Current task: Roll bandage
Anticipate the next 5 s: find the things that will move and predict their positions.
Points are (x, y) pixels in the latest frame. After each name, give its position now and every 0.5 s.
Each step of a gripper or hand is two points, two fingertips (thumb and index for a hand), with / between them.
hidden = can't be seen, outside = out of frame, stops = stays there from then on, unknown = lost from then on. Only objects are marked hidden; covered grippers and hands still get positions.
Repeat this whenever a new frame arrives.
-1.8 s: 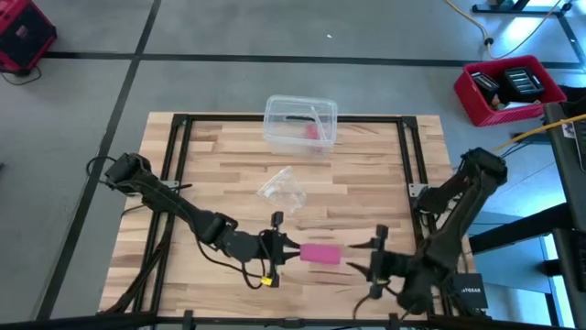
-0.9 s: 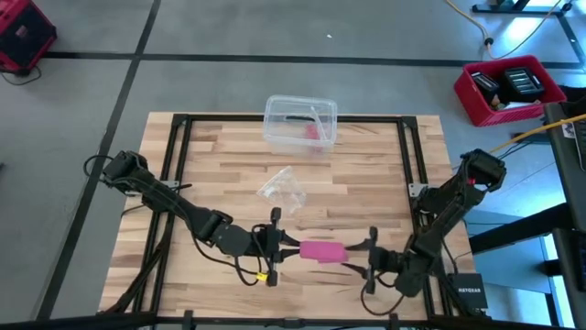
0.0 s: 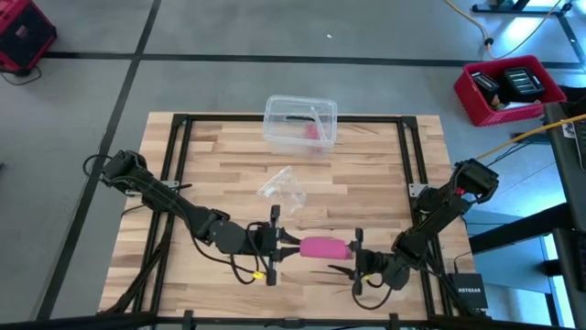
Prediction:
pink bandage roll: (324, 247) (328, 241) (332, 229) (330, 220) (331, 232) (329, 239) (326, 245) (324, 249) stops
robot's left gripper: (310, 245)/(310, 247) (314, 236)/(314, 238) (311, 204)/(312, 206) (306, 181)/(307, 182) (307, 191)/(307, 192) (314, 221)/(314, 222) (310, 253)/(310, 254) (305, 273)/(305, 274) (304, 278)/(304, 279) (309, 266)/(309, 267) (310, 260)/(310, 261)
robot's right gripper: (328, 265)/(329, 252) (327, 266)/(327, 265) (336, 289)/(336, 288) (336, 301)/(336, 300) (340, 318)/(340, 318) (323, 284)/(323, 284) (315, 212)/(315, 211) (314, 187)/(314, 186) (312, 198)/(312, 197) (310, 220)/(310, 219) (313, 235)/(313, 229)

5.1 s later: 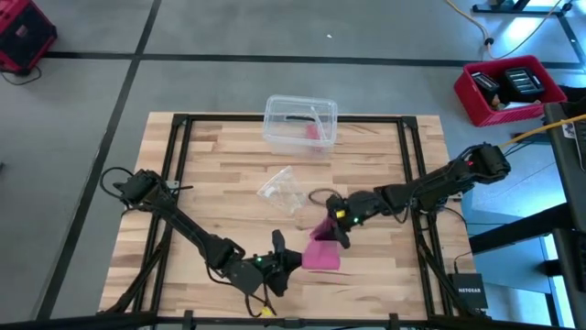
pink bandage roll: (321, 251) (312, 245) (307, 251) (312, 251) (320, 242) (323, 247) (325, 251) (326, 263) (327, 267) (328, 259) (329, 248)
hand on the left: outside outside outside outside (56, 171)/(60, 177) (123, 132)/(122, 140) (210, 95)/(206, 103) (300, 86)/(297, 92) (407, 72)/(404, 78) (539, 43)/(536, 49) outside
robot's left gripper: (308, 258)/(308, 259) (293, 252)/(293, 253) (294, 251)/(294, 253) (301, 256)/(301, 258) (306, 241)/(306, 242) (308, 243)/(308, 244) (309, 245)/(309, 246) (310, 278)/(309, 279) (311, 275)/(310, 277) (308, 275)/(307, 277) (314, 245)/(314, 247)
robot's right gripper: (314, 238)/(314, 231) (309, 219)/(310, 213) (310, 223)/(310, 218) (337, 223)/(334, 212) (352, 244)/(352, 229) (339, 246)/(339, 231) (330, 244)/(330, 243) (329, 228)/(329, 228) (330, 228)/(330, 228) (330, 230)/(330, 229) (327, 242)/(328, 235)

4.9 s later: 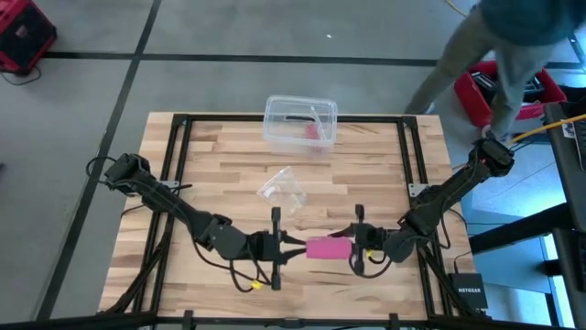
pink bandage roll: (329, 248) (329, 248) (329, 247) (330, 244) (331, 241) (333, 232) (336, 223) (340, 228) (341, 239) (338, 250) (335, 256)
hand on the right: outside (524, 34)/(516, 34) outside outside outside outside outside (580, 7)/(575, 6) outside outside outside
robot's left gripper: (314, 246)/(314, 247) (313, 246)/(313, 248) (314, 245)/(314, 247) (315, 242)/(315, 244) (315, 241)/(315, 243) (315, 219)/(315, 221) (317, 198)/(318, 200) (324, 200)/(325, 202) (327, 227)/(328, 228) (323, 257)/(323, 258) (318, 268)/(318, 270)
robot's right gripper: (327, 239)/(328, 236) (336, 255)/(334, 235) (341, 253)/(340, 233) (332, 255)/(330, 239) (331, 248)/(330, 248) (331, 249)/(331, 248) (338, 270)/(338, 270) (338, 279)/(338, 278) (340, 264)/(340, 264) (336, 232)/(336, 232) (329, 228)/(329, 228)

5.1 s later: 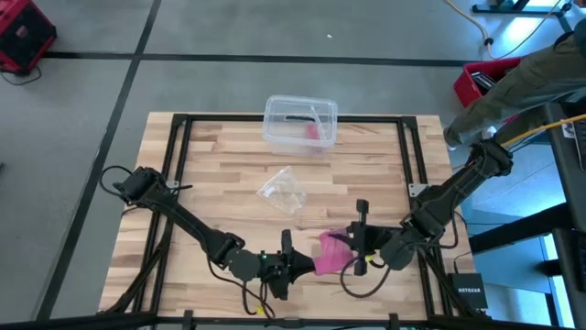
hand on the right: outside outside outside (539, 28)/(533, 26) (526, 48)/(527, 50) (470, 44)/(473, 49) (388, 19)/(389, 25) (322, 21)/(325, 26) (238, 3)/(242, 6) outside outside
robot's left gripper: (318, 268)/(318, 270) (319, 265)/(318, 266) (317, 258)/(317, 260) (317, 250)/(317, 252) (312, 263)/(311, 264) (310, 248)/(310, 250) (310, 249)/(310, 250) (310, 252)/(310, 254) (310, 257)/(309, 259) (310, 257)/(310, 258) (315, 255)/(315, 257)
robot's right gripper: (329, 232)/(329, 231) (328, 243)/(328, 233) (332, 248)/(333, 231) (331, 238)/(335, 224) (359, 248)/(358, 232) (345, 249)/(349, 233) (341, 249)/(344, 234) (340, 243)/(340, 242) (338, 237)/(338, 237) (340, 230)/(340, 230) (342, 227)/(342, 226)

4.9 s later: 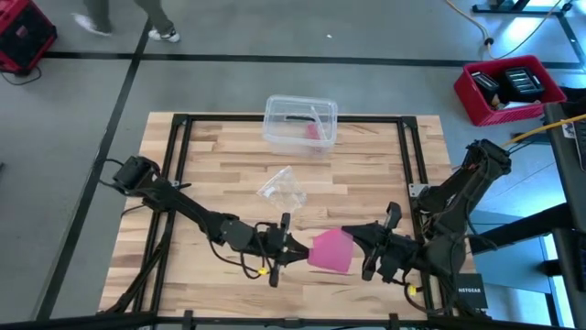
pink bandage roll: (331, 253) (331, 251) (331, 256) (331, 260) (331, 260) (330, 259) (329, 258) (328, 259) (331, 261) (336, 264) (335, 270)
robot's left gripper: (314, 256)/(313, 258) (315, 256)/(315, 257) (313, 269)/(312, 271) (313, 271)/(313, 273) (313, 262)/(313, 263) (311, 255)/(311, 257) (311, 255)/(311, 256) (310, 256)/(310, 257) (316, 256)/(316, 258) (320, 257)/(320, 259) (319, 263)/(318, 265)
robot's right gripper: (341, 228)/(342, 227) (343, 223)/(343, 223) (337, 215)/(337, 215) (336, 229)/(336, 229) (335, 246)/(335, 246) (337, 256)/(337, 255) (339, 266)/(339, 253) (358, 278)/(355, 261) (363, 272)/(366, 254) (357, 268)/(360, 253) (356, 259)/(356, 258)

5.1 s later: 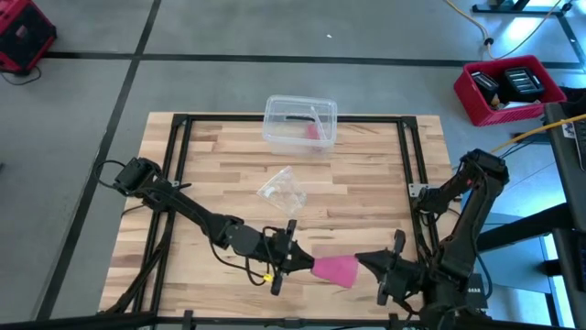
pink bandage roll: (334, 271) (332, 278) (330, 285) (332, 282) (333, 268) (335, 254) stops
robot's left gripper: (318, 265)/(318, 267) (315, 275)/(314, 277) (315, 276)/(314, 277) (316, 273)/(316, 275) (318, 248)/(317, 250) stops
robot's right gripper: (355, 257)/(355, 255) (348, 258)/(349, 257) (347, 267)/(347, 257) (357, 270)/(358, 256) (361, 249)/(366, 235) (348, 249)/(351, 234) (339, 256)/(342, 240) (347, 253)/(347, 237) (341, 255)/(340, 238) (341, 251)/(340, 244) (338, 240)/(338, 239)

